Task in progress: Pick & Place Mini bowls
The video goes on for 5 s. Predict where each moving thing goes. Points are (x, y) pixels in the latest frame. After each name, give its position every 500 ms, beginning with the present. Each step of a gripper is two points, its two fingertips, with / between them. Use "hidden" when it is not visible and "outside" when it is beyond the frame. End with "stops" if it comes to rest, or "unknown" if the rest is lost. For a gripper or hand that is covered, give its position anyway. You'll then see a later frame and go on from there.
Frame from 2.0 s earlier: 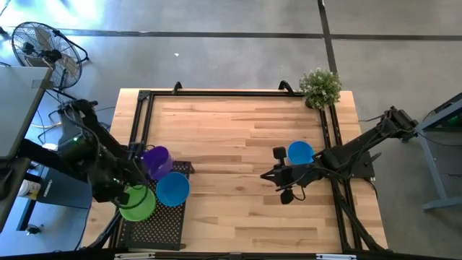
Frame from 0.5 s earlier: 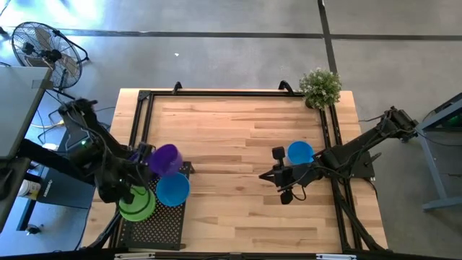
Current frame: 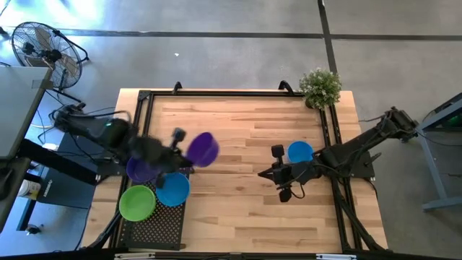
small purple bowl: (201, 150) (215, 124) (186, 115) (163, 127) (167, 141) (158, 165) (152, 169) (148, 165) (147, 167) stops
robot's left gripper: (193, 164)/(193, 164) (219, 135)/(219, 135) (181, 123)/(181, 123) (165, 146)/(165, 146) (167, 155)/(167, 155) (154, 180)/(154, 180) (148, 185)/(148, 185) (145, 178)/(145, 178) (143, 178)/(142, 184) (140, 182)/(140, 184) (143, 183)/(142, 183)
robot's right gripper: (259, 175)/(259, 175) (252, 166)/(252, 166) (253, 156)/(253, 156) stops

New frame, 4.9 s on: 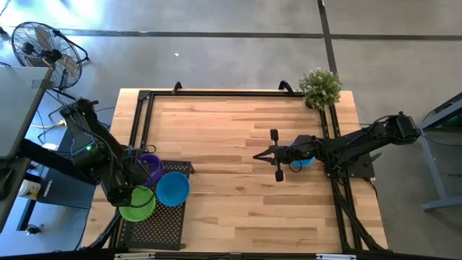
small blue bowl: (300, 154) (300, 154) (300, 154) (300, 154) (300, 154) (300, 154) (300, 154) (300, 154) (288, 152) (267, 149) (241, 145)
robot's left gripper: (142, 184)/(142, 184) (143, 182)/(142, 187) (148, 178)/(148, 182) (172, 181)/(172, 181) (211, 158)/(211, 158) (215, 138)/(215, 138) (212, 129)/(212, 129) (210, 132)/(210, 132) stops
robot's right gripper: (253, 157)/(253, 157) (253, 158)/(253, 158) (253, 158)/(253, 158) (253, 158)/(253, 158) (253, 157)/(253, 157) (270, 151)/(270, 151) (293, 163)/(294, 161) (295, 169)/(299, 163) (293, 167)/(295, 164) (268, 164)/(268, 164) (237, 158)/(237, 158)

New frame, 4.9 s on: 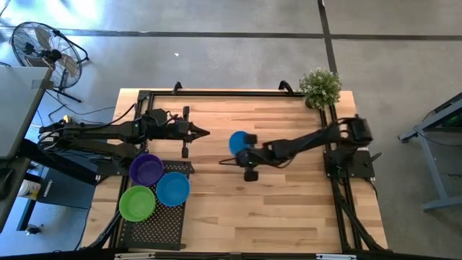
small blue bowl: (242, 144) (235, 147) (235, 149) (235, 149) (235, 148) (231, 147) (231, 147) (231, 147) (230, 146) (227, 146) (226, 143)
robot's left gripper: (210, 133)/(210, 133) (210, 134)/(210, 134) (209, 134)/(209, 134) (213, 136)/(213, 136) (219, 139)/(219, 139) (225, 152)/(224, 154) (230, 154)/(228, 160) (229, 152)/(228, 159) (228, 153)/(227, 159) (227, 154)/(226, 159) (225, 154)/(225, 155)
robot's right gripper: (240, 158)/(240, 158) (232, 159)/(232, 157) (236, 163)/(236, 159) (255, 151)/(255, 151) (249, 153)/(249, 153) (243, 151)/(244, 151) stops

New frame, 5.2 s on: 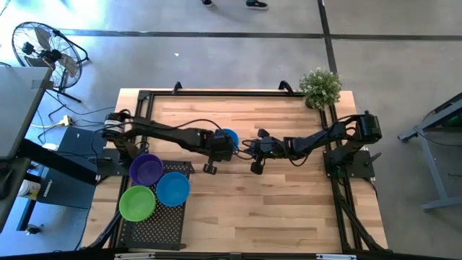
small blue bowl: (226, 142) (208, 146) (189, 158) (172, 177) (169, 188) stops
robot's left gripper: (224, 155)/(224, 155) (207, 158)/(207, 158) (190, 170)/(190, 170) (165, 199)/(165, 199) (166, 207)/(166, 207) (167, 206)/(163, 211) (162, 201)/(160, 205) (163, 202)/(162, 203) (165, 201)/(162, 207) (165, 201)/(162, 207) (163, 205)/(163, 206)

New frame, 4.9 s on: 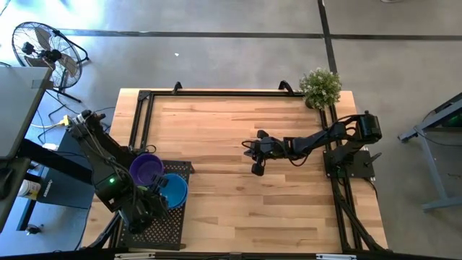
robot's left gripper: (163, 207)/(163, 207) (165, 201)/(161, 209) (184, 193)/(184, 194) (198, 150)/(198, 150) (197, 132)/(197, 132) (187, 129)/(187, 129) (178, 128)/(178, 128) stops
robot's right gripper: (244, 154)/(244, 154) (244, 154)/(244, 154) (240, 157)/(240, 157) (238, 152)/(238, 152) (263, 143)/(263, 143) (277, 140)/(277, 140) (286, 136)/(286, 136) (292, 133)/(292, 133) (291, 134)/(291, 134) (293, 130)/(293, 130) (294, 125)/(294, 125)

